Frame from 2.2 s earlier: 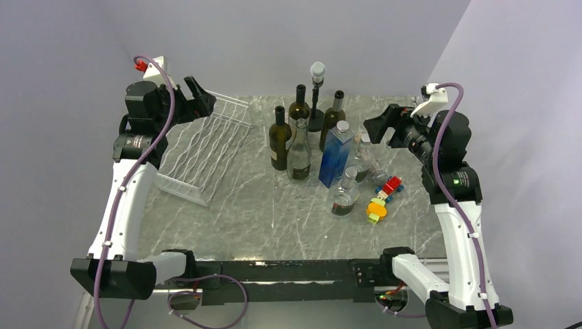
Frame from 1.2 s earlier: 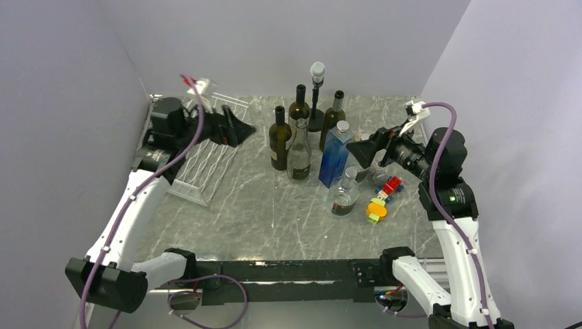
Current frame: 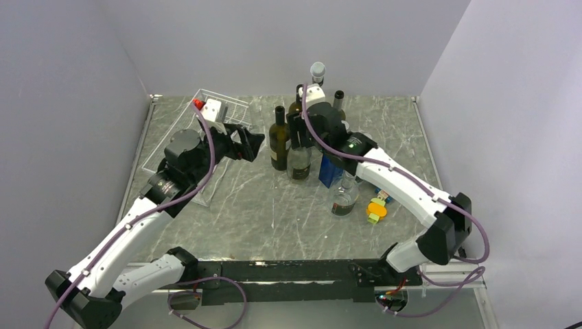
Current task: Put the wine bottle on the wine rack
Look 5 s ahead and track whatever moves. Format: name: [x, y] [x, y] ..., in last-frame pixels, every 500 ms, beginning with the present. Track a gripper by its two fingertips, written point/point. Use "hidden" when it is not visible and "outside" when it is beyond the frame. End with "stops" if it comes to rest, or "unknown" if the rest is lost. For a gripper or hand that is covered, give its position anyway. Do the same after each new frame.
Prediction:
clear glass wine bottle: [299, 154] [299, 154] [297, 160] [292, 177] [288, 191] [286, 195] [286, 195] [281, 192] [274, 191] [271, 193] [270, 194]
robot's left gripper: [237, 126]/[263, 135] [237, 130]/[263, 137] [251, 142]/[273, 155] [268, 165]/[281, 183] [282, 185]/[292, 203] [288, 191]/[298, 212] [289, 195]/[299, 216] [277, 188]/[289, 211] [264, 183]/[267, 210] [260, 174]/[260, 199] [260, 174]/[258, 199]
robot's right gripper: [291, 133]/[310, 126] [294, 127]/[303, 125] [292, 134]/[301, 130] [292, 154]/[300, 149] [288, 157]/[295, 152] [288, 158]/[295, 153] [288, 154]/[295, 149] [292, 151]/[312, 137] [299, 156]/[320, 142] [298, 198]/[309, 187] [291, 215]/[300, 205]

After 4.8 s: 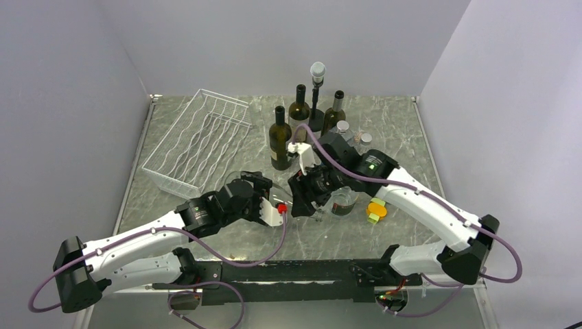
clear glass wine bottle: [270, 194] [270, 194] [269, 195] [268, 196] [269, 196] [270, 193] [272, 192] [272, 191] [270, 192] [260, 202] [251, 204]
robot's left gripper: [260, 174]/[259, 199] [260, 175]/[258, 199] [258, 176]/[258, 201] [258, 179]/[257, 204] [259, 178]/[258, 203] [260, 173]/[262, 201] [257, 175]/[259, 203] [258, 172]/[258, 200] [240, 155]/[259, 184] [223, 139]/[252, 163] [219, 139]/[249, 161]
robot's right gripper: [293, 214]/[303, 202] [289, 218]/[299, 207] [291, 220]/[301, 209] [290, 222]/[296, 214] [291, 221]/[298, 213] [295, 217]/[302, 209] [297, 216]/[305, 208] [299, 217]/[307, 209] [296, 215]/[303, 208] [278, 221]/[284, 213] [271, 224]/[277, 216]

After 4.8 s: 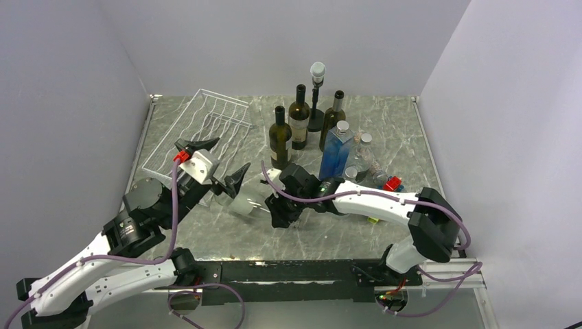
clear glass wine bottle: [256, 205] [243, 202] [230, 199] [217, 195] [205, 191] [197, 188] stops
robot's left gripper: [220, 139]/[250, 162] [216, 137]/[246, 160] [220, 132]/[250, 157] [227, 131]/[256, 156] [222, 130]/[251, 154] [221, 131]/[251, 154] [218, 132]/[249, 155] [213, 134]/[244, 157] [201, 132]/[233, 155] [217, 137]/[247, 159] [210, 148]/[242, 153]
robot's right gripper: [273, 224]/[279, 216] [264, 223]/[270, 216] [253, 219]/[259, 211] [239, 215]/[245, 208] [223, 208]/[229, 202] [214, 205]/[220, 198] [208, 205]/[214, 199] [203, 197]/[217, 183] [211, 184]/[229, 169] [248, 168]/[271, 156] [286, 135]/[308, 131]

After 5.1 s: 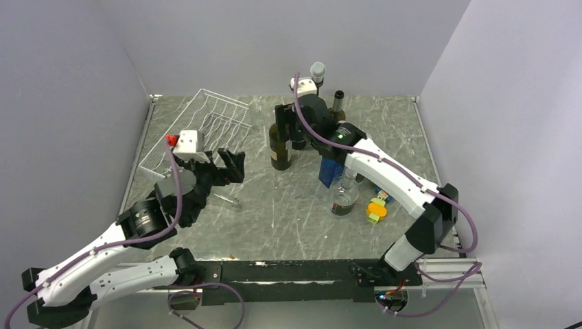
dark green wine bottle: [280, 142] [280, 142] [280, 142] [282, 158] [281, 172] [282, 194] [277, 203] [276, 202] [276, 194] [274, 201] [272, 205]
robot's left gripper: [212, 152]/[243, 153] [224, 166]/[253, 169] [222, 176]/[249, 178] [229, 182]/[255, 188] [246, 180]/[269, 193] [273, 189]/[287, 212] [283, 195]/[291, 223] [286, 208]/[290, 230] [271, 195]/[282, 218] [263, 192]/[267, 218] [258, 188]/[257, 214]
robot's right gripper: [280, 128]/[302, 122] [275, 122]/[291, 116] [275, 120]/[283, 117] [274, 133]/[281, 129] [280, 142]/[286, 136] [280, 163]/[284, 156] [281, 170]/[284, 163] [277, 166]/[279, 159] [288, 165]/[302, 146] [300, 166]/[319, 149] [287, 204]/[297, 184]

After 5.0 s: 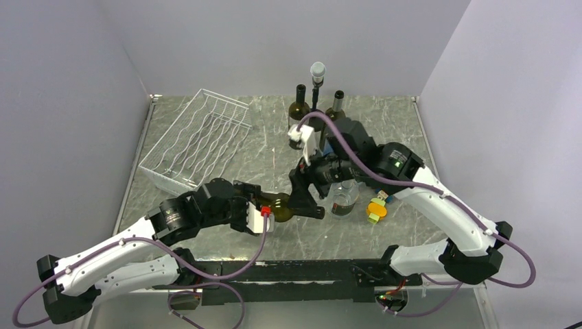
dark green wine bottle: [272, 205] [270, 206] [268, 207] [265, 207] [264, 207] [258, 195] [256, 180] [265, 178] [260, 182] [247, 183] [237, 180]
robot's left gripper: [258, 188]/[257, 213] [254, 186]/[252, 211] [250, 185]/[249, 210] [247, 187]/[245, 211] [245, 188]/[243, 212] [248, 175]/[250, 204] [243, 172]/[249, 202] [237, 170]/[251, 200] [240, 147]/[266, 170] [233, 140]/[261, 161] [208, 136]/[238, 155]
robot's right gripper: [287, 205]/[297, 184] [284, 223]/[292, 204] [284, 227]/[291, 211] [288, 226]/[291, 218] [286, 226]/[289, 219] [282, 217]/[287, 209] [286, 205]/[292, 197] [298, 202]/[304, 197] [278, 206]/[283, 201] [266, 205]/[272, 200] [259, 203]/[264, 198]

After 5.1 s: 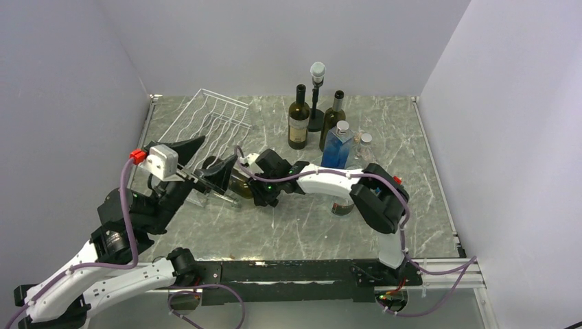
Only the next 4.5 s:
dark green wine bottle: [234, 179] [222, 174] [213, 168] [208, 165] stops
robot's left gripper: [206, 136]/[236, 154] [198, 139]/[228, 151] [188, 143]/[219, 150] [184, 146]/[215, 152] [181, 148]/[211, 153] [178, 148]/[209, 152] [179, 148]/[210, 153] [185, 147]/[217, 154] [190, 148]/[221, 155] [191, 148]/[223, 155]
robot's right gripper: [256, 203]/[261, 198] [240, 193]/[244, 188] [231, 189]/[235, 184] [225, 186]/[229, 181] [220, 187]/[229, 176] [224, 188]/[237, 172] [229, 169]/[245, 151] [276, 127]/[299, 119] [288, 97]/[310, 94] [295, 98]/[311, 95]

